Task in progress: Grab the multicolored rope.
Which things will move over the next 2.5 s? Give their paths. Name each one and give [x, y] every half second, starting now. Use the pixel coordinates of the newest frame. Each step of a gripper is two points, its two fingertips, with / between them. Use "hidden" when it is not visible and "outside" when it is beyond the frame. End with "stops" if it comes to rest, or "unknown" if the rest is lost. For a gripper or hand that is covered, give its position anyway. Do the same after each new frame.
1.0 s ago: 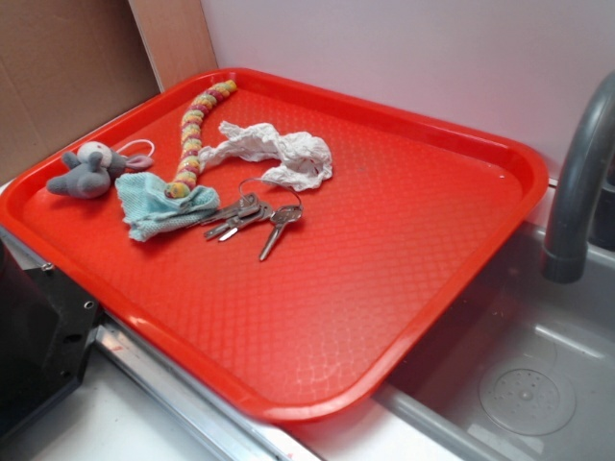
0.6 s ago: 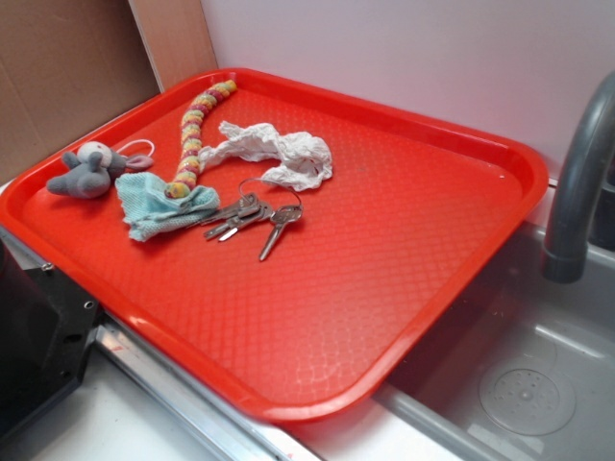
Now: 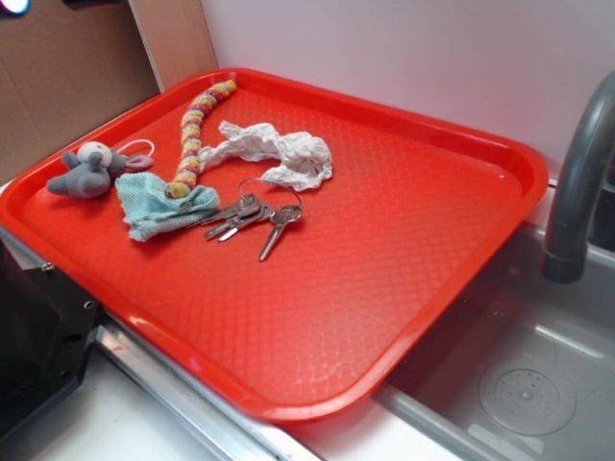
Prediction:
multicolored rope: [192, 133] [192, 133] [193, 135] [199, 139] [209, 140] [203, 153]
robot's right gripper: [21, 5]/outside [92, 56]/[163, 32] [152, 102]/[214, 84] [190, 127]/[247, 116] [213, 121]/[251, 113] [214, 122]/[239, 119]

